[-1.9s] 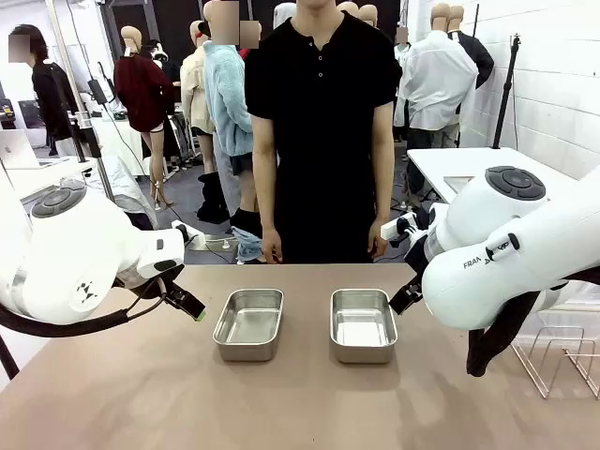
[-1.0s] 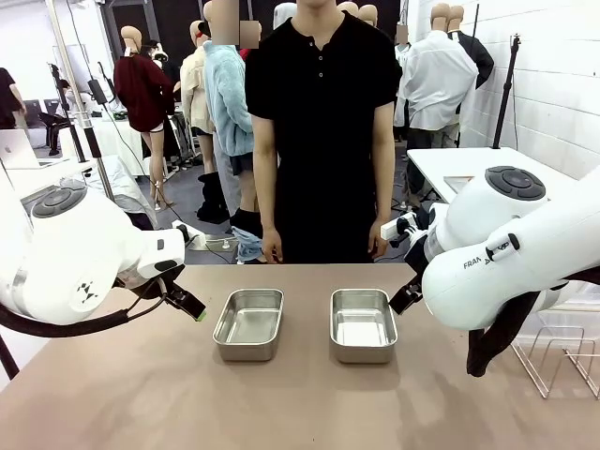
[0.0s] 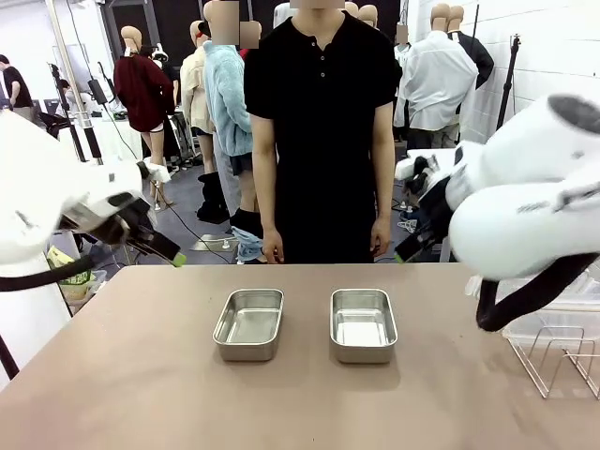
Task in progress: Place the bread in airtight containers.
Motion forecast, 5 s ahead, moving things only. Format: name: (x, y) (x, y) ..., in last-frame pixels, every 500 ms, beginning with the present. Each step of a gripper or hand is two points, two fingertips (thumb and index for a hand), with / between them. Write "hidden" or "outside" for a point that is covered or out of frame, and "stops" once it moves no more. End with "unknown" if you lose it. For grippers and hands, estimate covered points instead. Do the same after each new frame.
golden croissant: hidden hidden (494, 188) (494, 188) (494, 188) (494, 188) (492, 185) (489, 180) (488, 182) (437, 191) (348, 205)
golden croissant: hidden (486, 180) (486, 180) (486, 180) (486, 180) (486, 180) (483, 178) (481, 173) (489, 174) (461, 186) (385, 203)
perforated metal tray: hidden (500, 192) (500, 192) (500, 192) (500, 192) (500, 192) (498, 190) (494, 186) (485, 187) (432, 199) (349, 209)
metal tongs: hidden (511, 202) hidden hidden hidden hidden hidden (497, 193) (472, 196) (390, 199) (297, 205)
hand on the left: (282, 260)/(274, 265) (282, 260)/(275, 265) (299, 261)/(291, 267) (361, 256)/(357, 265) (430, 224)/(425, 235) (484, 201)/(480, 212) (502, 194)/(498, 206) (496, 196)/(488, 207) (464, 202)/(455, 211) (372, 200)/(365, 209) (281, 202)/(272, 208)
hand on the right: (372, 249)/(376, 256) (374, 247)/(378, 254) (390, 237)/(397, 243) (410, 210)/(417, 215) (426, 183)/(436, 183) (436, 167)/(447, 164) outside (454, 172)/(463, 172) (475, 169)/(484, 168) (474, 179)/(484, 180) (414, 198)/(426, 202)
robot's left gripper: (181, 264)/(151, 251) (155, 251)/(135, 245) (151, 240)/(132, 231) stops
robot's right gripper: (432, 240)/(398, 259) (475, 214)/(441, 225) (493, 229)/(461, 235) stops

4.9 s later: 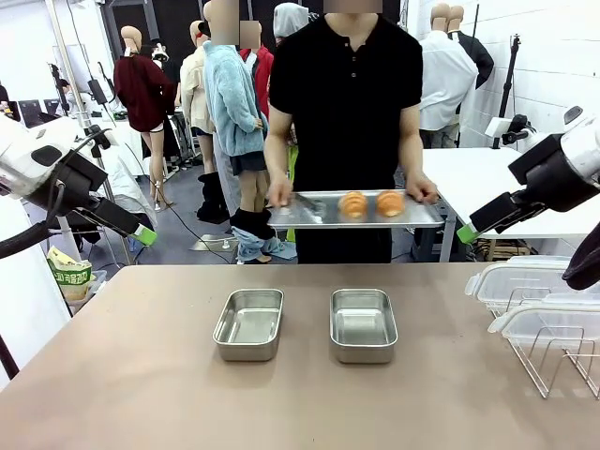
golden croissant: (352, 204) (328, 205) (314, 206) (319, 207) (322, 205) (318, 205) (316, 206) stops
golden croissant: (390, 203) (365, 203) (351, 203) (357, 203) (359, 202) (356, 203) (353, 205) stops
perforated metal tray: (354, 209) (328, 210) (314, 210) (319, 211) (321, 209) (317, 209) (314, 211) stops
metal tongs: (302, 205) (275, 206) (261, 207) (266, 207) (268, 206) (264, 205) stops
hand on the left: (286, 202)/(277, 207) (261, 204)/(252, 210) (247, 207)/(238, 212) (251, 208)/(243, 213) (254, 205)/(246, 211) (251, 204)/(242, 209) stops
hand on the right: (418, 198)/(430, 202) (396, 197)/(407, 202) (383, 197)/(394, 202) (388, 197)/(400, 202) (391, 196)/(402, 201) (388, 197)/(398, 202) (384, 199)/(394, 204) stops
robot's left gripper: (151, 241)/(130, 233) (151, 241)/(130, 233) (151, 241)/(130, 233) (151, 241)/(130, 233) (157, 247)/(136, 239) (200, 279)/(168, 274) (203, 302)/(166, 296) (207, 316)/(171, 307) (222, 313)/(184, 307) (231, 305)/(193, 301) (230, 312)/(192, 308)
robot's right gripper: (495, 230)/(463, 237) (495, 230)/(463, 237) (495, 230)/(463, 237) (495, 230)/(463, 237) (478, 232)/(445, 241) (439, 250)/(398, 253) (439, 298)/(396, 298) (432, 313)/(389, 312) (436, 312)/(393, 312) (436, 308)/(393, 308) (428, 314)/(387, 314)

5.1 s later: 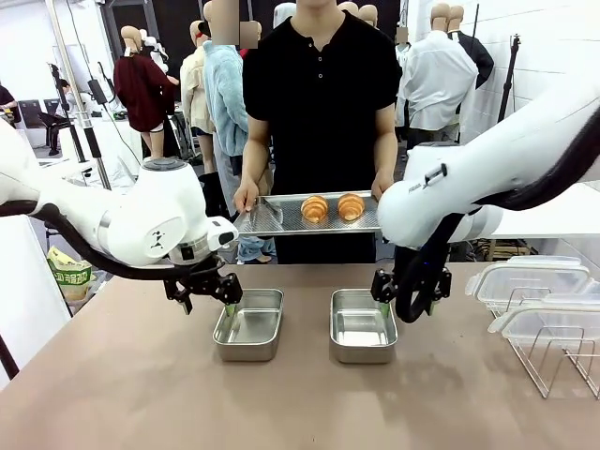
stainless steel container: (248, 324) (248, 324) (248, 324) (247, 325) (245, 325) (243, 324) (233, 300) (231, 269) (225, 252) stops
stainless steel container: (363, 325) (363, 325) (363, 325) (367, 326) (372, 327) (372, 327) (373, 301) (384, 272) (394, 268) stops
hand on the left: (249, 207)/(241, 212) (249, 206)/(241, 211) (249, 206)/(241, 211) (249, 207)/(240, 211) (248, 207)/(240, 212) (247, 207)/(239, 212) (247, 208)/(239, 212) (248, 208)/(240, 212) (248, 207)/(240, 212) (248, 208)/(240, 212) (259, 197)/(241, 204)
robot's left gripper: (230, 316)/(192, 312) (237, 325)/(199, 323) (237, 329)/(199, 327) (231, 332)/(208, 331) (223, 333)/(220, 333) (220, 332)/(219, 332) (210, 312)/(208, 312) (205, 277)/(203, 277) (199, 259)/(197, 259) stops
robot's right gripper: (425, 316)/(383, 317) (420, 320)/(379, 323) (415, 327)/(375, 330) (406, 331)/(386, 332) (397, 331)/(395, 331) (396, 330)/(395, 330) (398, 308)/(396, 308) (414, 277)/(412, 277) (425, 273)/(423, 273) stops

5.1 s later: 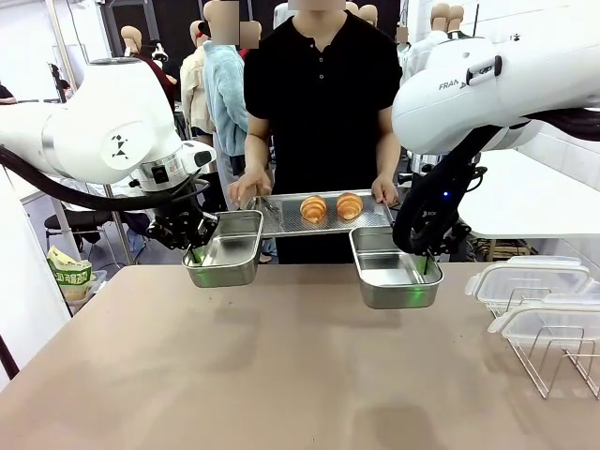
golden croissant: (313, 209) (314, 208) (316, 209) (321, 196) (330, 173) (369, 233) (383, 261) (383, 269) stops
golden croissant: (350, 206) (351, 206) (352, 207) (357, 207) (366, 206) (371, 208) (373, 209) (367, 206) (353, 194) (347, 193) (355, 195)
perforated metal tray: (312, 213) (315, 212) (317, 212) (323, 215) (333, 218) (337, 222) (337, 223) (333, 217) (320, 201) (315, 200) (322, 202)
metal tongs: (261, 206) (276, 181) (293, 179) (301, 175) (302, 158) (339, 186) (357, 207) (332, 147) (289, 183) (283, 188) (287, 192)
hand on the left: (262, 194)/(242, 202) (278, 173)/(261, 185) (295, 167)/(279, 181) (297, 159)/(285, 174) (292, 143)/(284, 160) (330, 155)/(315, 173) (355, 178)/(336, 194) (319, 134)/(304, 150) (281, 176)/(271, 187) (277, 180)/(266, 193) (283, 183)/(270, 196)
hand on the right: (379, 201)/(390, 204) (379, 202)/(391, 205) (381, 202)/(392, 205) (385, 200)/(397, 203) (392, 198)/(403, 201) (395, 199)/(405, 201) (398, 199)/(408, 201) (394, 199)/(404, 201) (380, 190)/(392, 192) (374, 188)/(385, 190) (384, 191)/(395, 193)

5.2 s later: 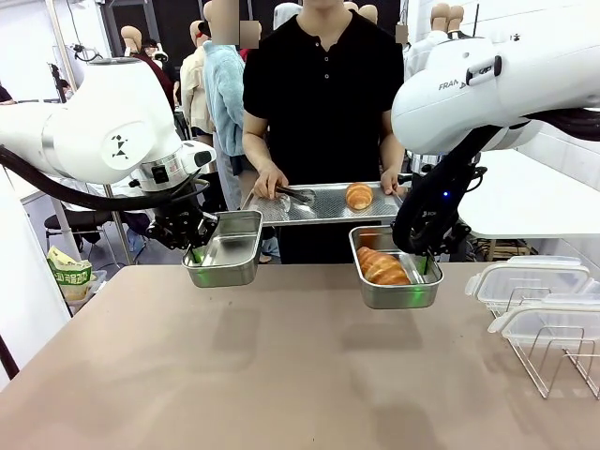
stainless steel container: (396, 267) (400, 299) (401, 314) (402, 330) (403, 345) stops
golden croissant: (383, 269) (389, 301) (390, 317) (392, 333) (393, 350) stops
golden croissant: (358, 196) (358, 198) (357, 198) (356, 197) (354, 197) (355, 197) (355, 197) (353, 197) (350, 197) (346, 197) (340, 197)
perforated metal tray: (324, 203) (325, 205) (324, 205) (322, 205) (321, 204) (321, 204) (321, 204) (317, 203) (313, 203) (307, 203) (301, 203)
metal tongs: (289, 194) (289, 196) (288, 196) (288, 196) (287, 196) (287, 196) (288, 196) (286, 192) (283, 188) (286, 179) (301, 167)
hand on the left: (285, 185)/(272, 198) (286, 188)/(273, 202) (286, 188)/(272, 201) (286, 188)/(272, 201) (286, 188)/(271, 201) (286, 188)/(271, 200) (287, 188)/(272, 200) (285, 185)/(270, 198) (283, 182)/(268, 195) (285, 173)/(271, 187) (297, 158)/(285, 172)
hand on the right: (388, 192)/(399, 194) (388, 193)/(399, 195) (387, 193)/(398, 195) (386, 193)/(397, 196) (385, 193)/(397, 196) (386, 194)/(397, 196) (386, 194)/(397, 197) (384, 194)/(396, 198) (381, 195)/(393, 198) (378, 195)/(389, 199) (372, 194)/(383, 198)
robot's right gripper: (423, 274)/(422, 274) (428, 302)/(426, 302) (426, 330)/(424, 330) (429, 350)/(427, 350) (429, 352)/(426, 352) (436, 350)/(416, 350) (449, 348)/(407, 346) (451, 347)/(406, 346) (451, 347)/(406, 346) (453, 331)/(407, 331) (466, 280)/(416, 281)

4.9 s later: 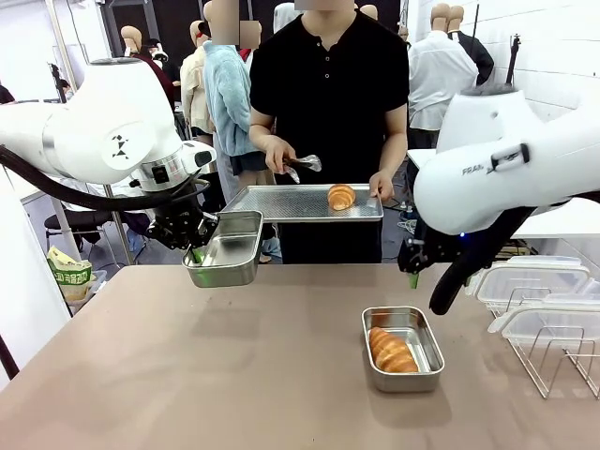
stainless steel container: (224, 249) (224, 249) (224, 249) (224, 249) (224, 249) (224, 249) (224, 249) (224, 249) (224, 254) (231, 278) (241, 303)
golden croissant: (341, 197) (335, 196) (319, 193) (272, 182) (236, 240) (230, 251) (228, 252) (228, 252) (228, 256) (235, 280) (245, 307)
perforated metal tray: (302, 202) (300, 204) (299, 206) (307, 208) (323, 210) (316, 203) (307, 194) (309, 194) (316, 196) (325, 197) (325, 198)
metal tongs: (296, 165) (318, 172) (303, 174) (257, 160) (228, 193) (248, 188) (284, 181) (289, 185) (298, 188) (306, 189) (307, 189)
hand on the left: (293, 158)/(281, 172) (313, 157)/(300, 172) (301, 160)/(289, 173) (258, 148)/(246, 164) (229, 169)/(209, 182) (250, 170)/(230, 179) (279, 172)/(267, 183) (284, 177)/(272, 189) (292, 181)/(279, 193) (300, 182)/(287, 193) (302, 182)/(289, 193)
hand on the right: (373, 194)/(384, 199) (366, 192)/(378, 196) (363, 192)/(375, 197) (370, 193)/(382, 196) (377, 193)/(389, 195) (374, 187)/(385, 190) (369, 181)/(381, 183) (371, 182)/(384, 185) (379, 184)/(391, 186) (389, 185)/(401, 188) (390, 186)/(402, 188)
robot's left gripper: (200, 260)/(198, 260) (200, 260)/(198, 260) (200, 260)/(198, 260) (200, 260)/(198, 260) (200, 260)/(198, 260) (200, 260)/(198, 260) (200, 260)/(198, 260) (200, 260)/(198, 260) (200, 260)/(198, 260) (206, 291)/(204, 291) (217, 330)/(215, 330)
robot's right gripper: (462, 287)/(413, 288) (481, 273)/(428, 274) stops

